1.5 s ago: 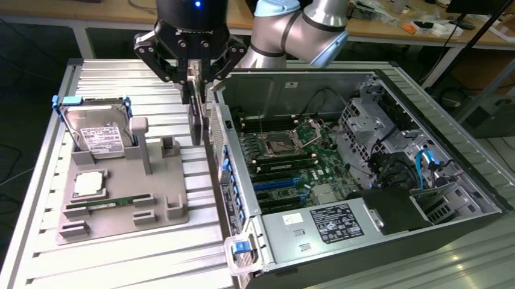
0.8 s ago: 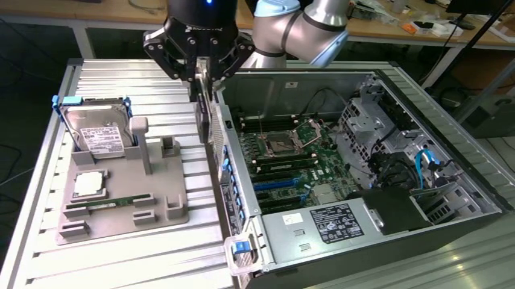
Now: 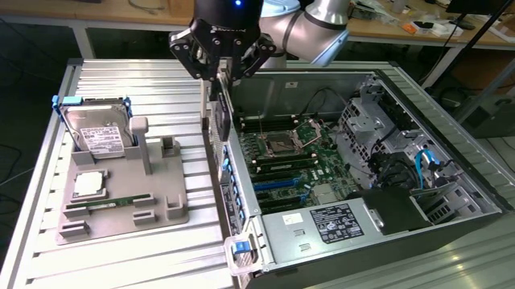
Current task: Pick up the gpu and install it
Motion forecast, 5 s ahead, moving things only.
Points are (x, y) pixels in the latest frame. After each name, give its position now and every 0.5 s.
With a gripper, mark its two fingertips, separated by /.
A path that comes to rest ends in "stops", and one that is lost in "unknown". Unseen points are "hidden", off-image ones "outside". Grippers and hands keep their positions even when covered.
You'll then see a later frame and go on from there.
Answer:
graphics card: (221, 100) (233, 99) (244, 99) (256, 99) (265, 98) (270, 96) (277, 95) (287, 93) (293, 92) (296, 92) (298, 92)
black two-finger gripper: (215, 98)/(228, 96) (227, 98)/(239, 96) (238, 97)/(251, 95) (250, 97)/(262, 95) (260, 97)/(271, 94) (266, 96)/(277, 92) (273, 96)/(284, 92) (284, 96)/(294, 91) (290, 96)/(301, 91) (294, 96)/(304, 91) (295, 96)/(306, 92)

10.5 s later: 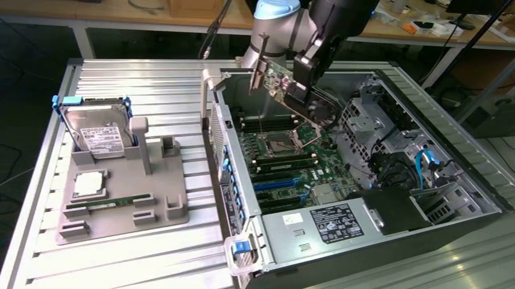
graphics card: (298, 94) (299, 94) (300, 94) (301, 94) (303, 94) (306, 94) (309, 95) (310, 96) (311, 99) (312, 102) (313, 105)
black two-finger gripper: (298, 99)/(305, 93) (301, 99)/(308, 93) (305, 99)/(310, 93) (308, 99)/(314, 93) (312, 99)/(317, 93) (316, 99)/(320, 93) (320, 99)/(324, 93) (323, 100)/(326, 95) (325, 103)/(326, 97) (327, 105)/(327, 99) (329, 108)/(328, 101)

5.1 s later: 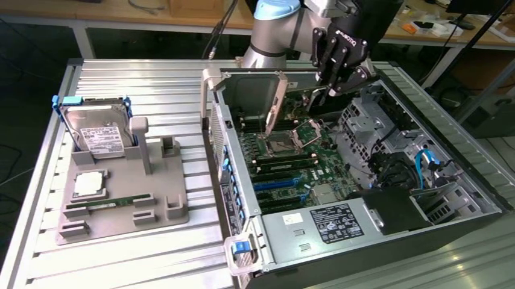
graphics card: (313, 105) (313, 106) (312, 108) (310, 112) (308, 117) (305, 122) (304, 126) (302, 132) (300, 140) (300, 142) (299, 145)
black two-finger gripper: (330, 108)/(328, 102) (330, 109)/(328, 102) (330, 112)/(328, 105) (328, 116)/(327, 109) (326, 120)/(325, 114) (323, 125)/(322, 119) (322, 129)/(320, 122) (320, 134)/(318, 128) (317, 142)/(315, 136) (316, 145)/(314, 138) (315, 147)/(313, 141)

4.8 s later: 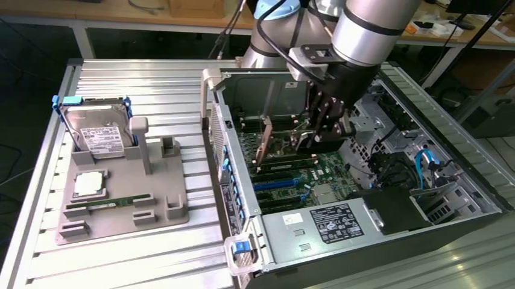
graphics card: (299, 144) (298, 147) (296, 150) (294, 154) (292, 156) (291, 158) (289, 161) (287, 163) stops
black two-finger gripper: (315, 146)/(314, 140) (313, 149)/(312, 143) (311, 153)/(310, 146) (309, 156)/(308, 150) (308, 159)/(306, 152) (306, 161)/(304, 154) (302, 163)/(301, 157) (300, 165)/(298, 158) stops

